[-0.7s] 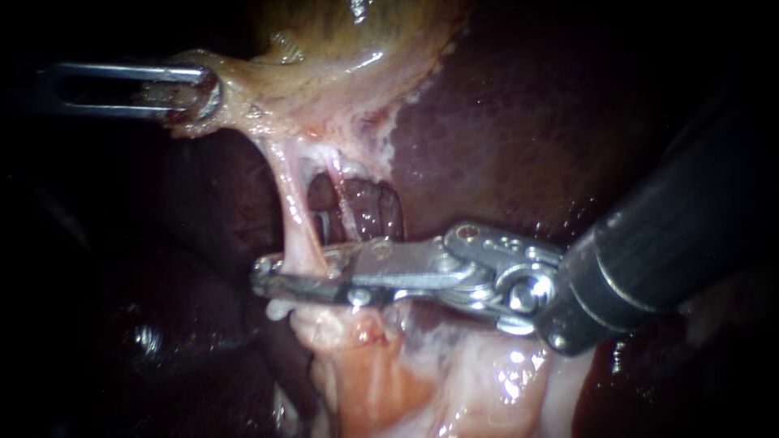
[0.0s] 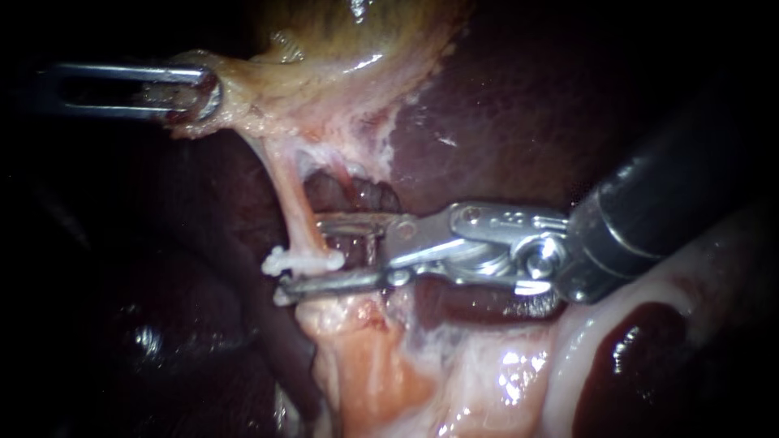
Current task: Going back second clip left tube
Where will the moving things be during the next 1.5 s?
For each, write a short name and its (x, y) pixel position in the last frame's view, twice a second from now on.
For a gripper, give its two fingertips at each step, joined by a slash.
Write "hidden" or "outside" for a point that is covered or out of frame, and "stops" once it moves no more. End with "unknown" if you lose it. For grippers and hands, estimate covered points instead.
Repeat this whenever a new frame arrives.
white surgical clip: (303, 260) (302, 260) (313, 266) (331, 279)
yellow-green gallbladder: (337, 68) (337, 68) (348, 71) (362, 77)
left gripper: (220, 94)/(215, 101) (219, 94)/(214, 101) (245, 100)/(239, 107) (281, 119)/(275, 125)
right gripper: (290, 223)/(276, 292) (433, 207)/(431, 286) (477, 204)/(477, 286) (480, 208)/(480, 290)

